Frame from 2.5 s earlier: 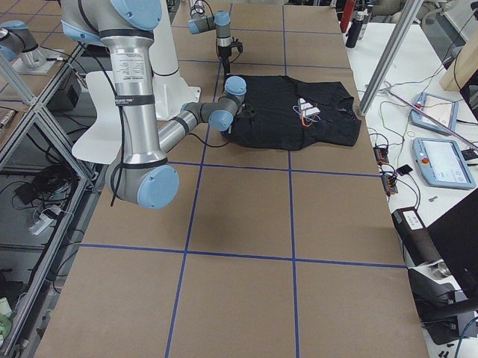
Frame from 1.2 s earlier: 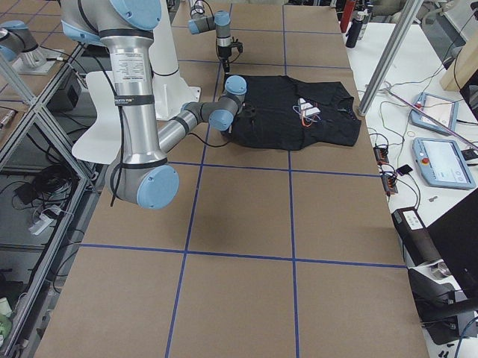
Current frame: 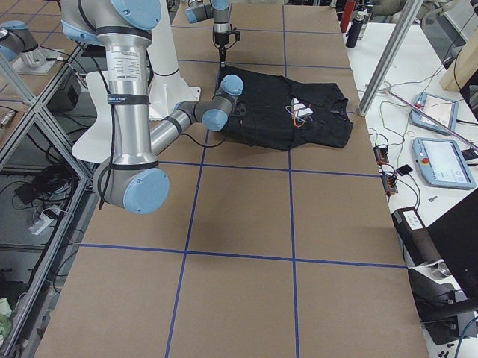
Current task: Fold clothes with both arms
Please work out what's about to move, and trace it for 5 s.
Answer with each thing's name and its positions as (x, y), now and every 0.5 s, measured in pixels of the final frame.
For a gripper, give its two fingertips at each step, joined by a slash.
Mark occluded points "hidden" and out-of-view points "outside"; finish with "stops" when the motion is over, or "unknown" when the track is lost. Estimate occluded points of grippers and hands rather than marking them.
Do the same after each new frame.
black t-shirt: (284, 110) (268, 111) (260, 112) (256, 111) (266, 112) (275, 112) (280, 112) (283, 112) (285, 112) stops
robot's left gripper: (222, 66)/(222, 66) (216, 61)/(216, 61) (207, 59)/(207, 59) (209, 59)/(209, 59) (225, 55)/(225, 55) (248, 53)/(248, 53) (272, 59)/(272, 59) (290, 47)/(290, 47) (300, 51)/(300, 52) (304, 60)/(304, 61) (303, 72)/(303, 72)
robot's right gripper: (210, 123)/(210, 124) (191, 119)/(191, 119) (180, 115)/(180, 115) (192, 115)/(191, 116) (219, 121)/(219, 121) (239, 130)/(239, 130) (257, 137)/(257, 137) (278, 136)/(277, 136) (286, 139)/(286, 139) (293, 144)/(293, 144) (298, 142)/(298, 143)

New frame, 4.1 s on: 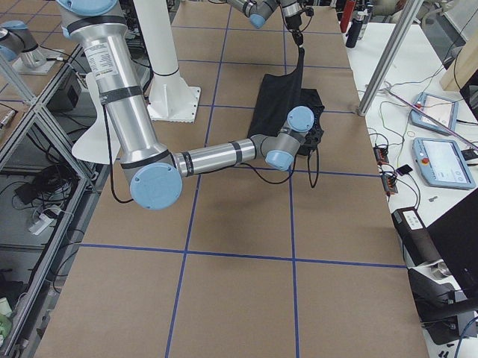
black t-shirt: (285, 112) (286, 113) (286, 115) (287, 115) (287, 116) (288, 117) (288, 117) (289, 119) stops
robot's left gripper: (302, 54)/(303, 54) (303, 64)/(303, 64) (303, 73)/(303, 73) (305, 73)/(305, 73) (309, 73)/(309, 73) (312, 74)/(312, 75) (312, 75)/(312, 75) (314, 75)/(314, 75) (315, 74)/(316, 74) (315, 68)/(319, 70) (310, 62)/(316, 64)
robot's right gripper: (288, 140)/(288, 140) (295, 144)/(295, 144) (299, 142)/(299, 143) (304, 142)/(304, 142) (308, 145)/(308, 145) (309, 149)/(309, 150) (309, 152)/(309, 152) (310, 149)/(309, 150) (313, 143)/(309, 150) (316, 131)/(307, 148) (297, 129)/(289, 146)

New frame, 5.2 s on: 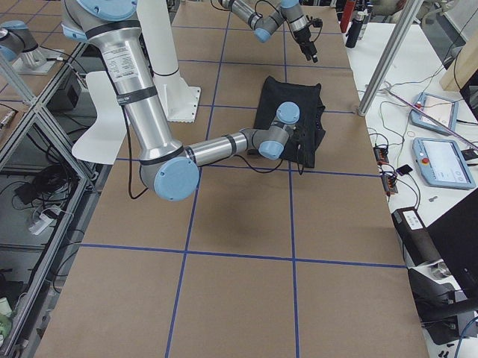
black t-shirt: (289, 122) (289, 122) (289, 122) (289, 122) (288, 122) (288, 122) (281, 120) (267, 116) (254, 112) (246, 110) (246, 111)
robot's left gripper: (309, 60)/(315, 62) (309, 60)/(315, 61) (309, 59)/(314, 60) (308, 58)/(314, 60) (308, 58)/(314, 60) (308, 58)/(313, 59) (308, 57)/(313, 59) (305, 55)/(310, 55) (302, 52)/(307, 52) (300, 52)/(306, 53) (291, 57)/(296, 59)
robot's right gripper: (282, 131)/(275, 148) (265, 137)/(258, 153) (259, 138)/(252, 153) (257, 140)/(251, 153) (255, 142)/(251, 153) (250, 143)/(250, 145) (236, 125)/(236, 126) (212, 101)/(211, 101) (199, 88)/(198, 88) (201, 84)/(197, 93) (224, 80)/(217, 96)

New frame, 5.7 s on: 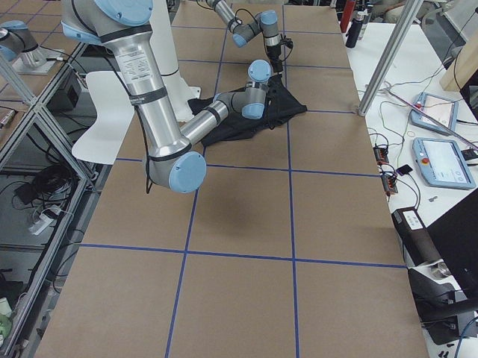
black t-shirt: (246, 111) (246, 111) (246, 111) (248, 110) (253, 108) (260, 106) (269, 105) (274, 104) stops
robot's left gripper: (275, 72)/(280, 77) (273, 75)/(277, 80) (271, 80)/(273, 83) (272, 81)/(272, 82) (282, 75)/(282, 75) (297, 77)/(297, 77) (310, 80)/(311, 80) (312, 80)/(313, 81) (314, 76)/(316, 78) (311, 67)/(316, 71) (300, 60)/(303, 63)
robot's right gripper: (256, 83)/(247, 100) (260, 83)/(252, 99) (261, 82)/(253, 99) (263, 82)/(254, 99) (264, 81)/(256, 98) (266, 81)/(257, 98) (266, 82)/(258, 100) (267, 84)/(259, 101) (270, 84)/(262, 102) (275, 88)/(270, 107) (273, 101)/(273, 118)

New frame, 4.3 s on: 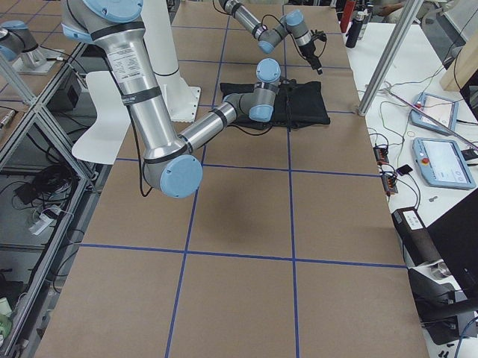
robot's left gripper: (315, 71)/(319, 74) (304, 62)/(308, 66) (298, 59)/(301, 61) (296, 58)/(299, 60) stops
robot's right gripper: (272, 85)/(266, 104) (276, 96)/(274, 114) (264, 103)/(265, 118) (246, 105)/(250, 117) (236, 105)/(242, 116) (234, 108)/(240, 119) (231, 110)/(238, 121) stops

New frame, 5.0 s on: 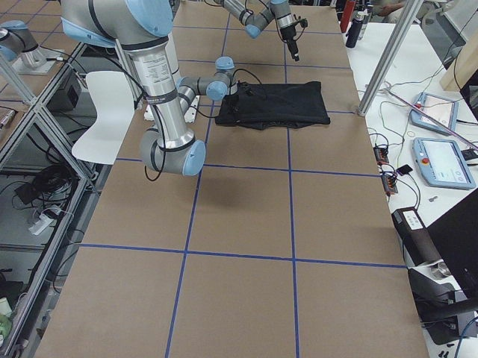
robot's right gripper: (231, 114)/(237, 123) (232, 115)/(238, 125) (233, 116)/(239, 126) (236, 118)/(241, 128) (237, 119)/(243, 129) (238, 123)/(244, 134) (239, 127)/(245, 137) (240, 123)/(246, 133) (244, 111)/(250, 122) (251, 109)/(257, 119) (259, 110)/(265, 120)

